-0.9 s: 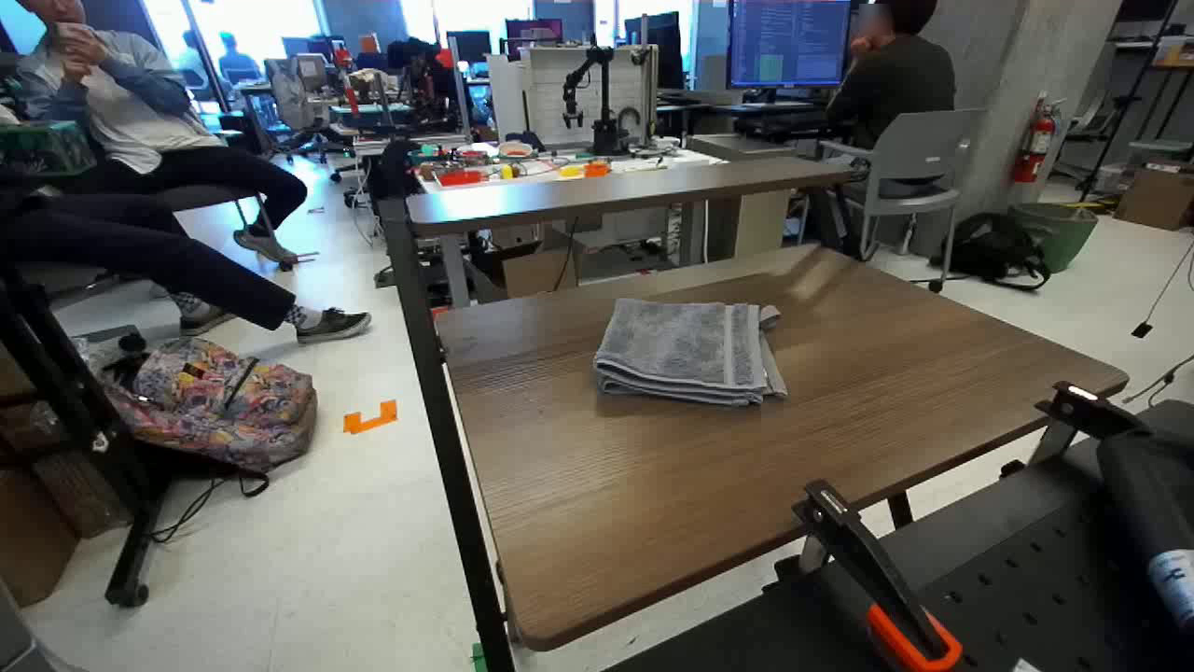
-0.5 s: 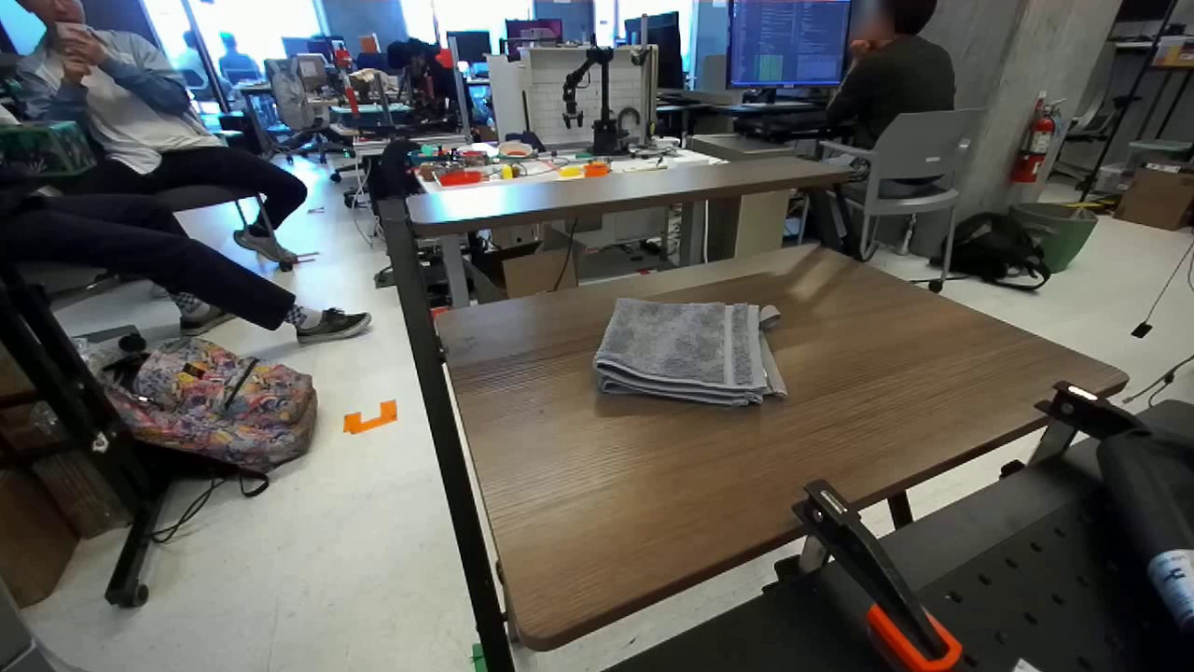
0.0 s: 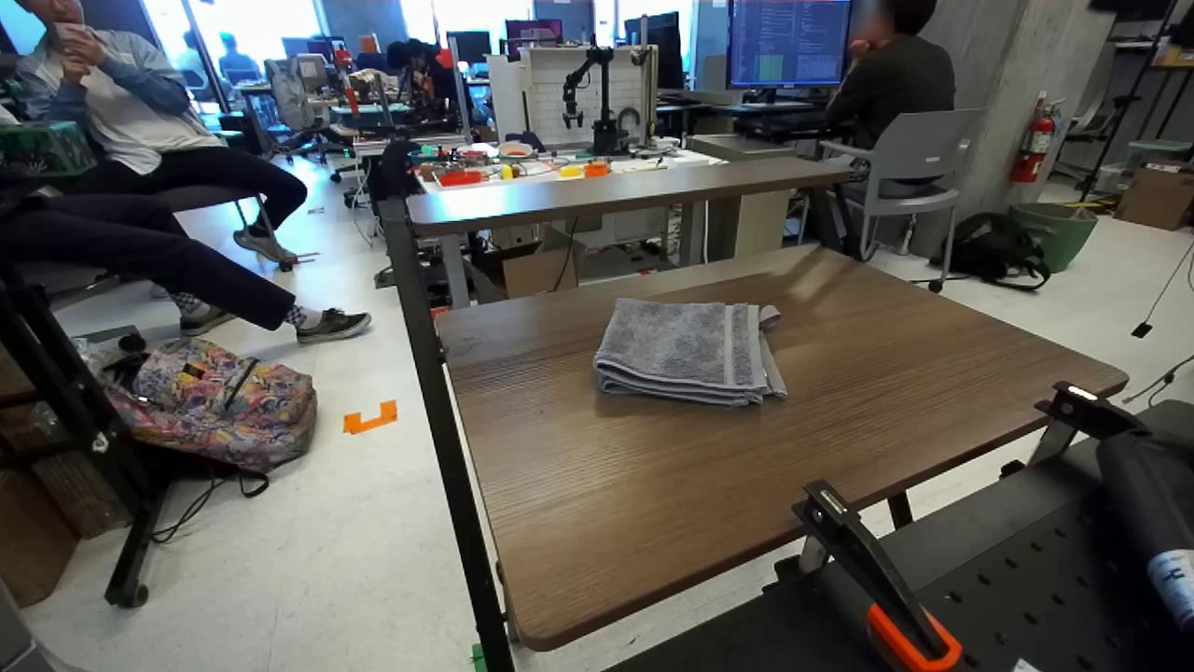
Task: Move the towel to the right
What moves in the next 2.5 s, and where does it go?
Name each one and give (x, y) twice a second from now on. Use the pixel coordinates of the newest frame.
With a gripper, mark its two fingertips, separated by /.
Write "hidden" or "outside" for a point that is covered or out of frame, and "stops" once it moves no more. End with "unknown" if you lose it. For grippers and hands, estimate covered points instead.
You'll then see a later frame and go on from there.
folded gray towel: (688, 351) (688, 351) (688, 351) (688, 351) (688, 351) (734, 340)
robot gripper: outside (780, 235)/(873, 233) (727, 262)/(816, 261) (647, 302)/(731, 303) (636, 340)/(716, 340) (687, 336)/(764, 331)

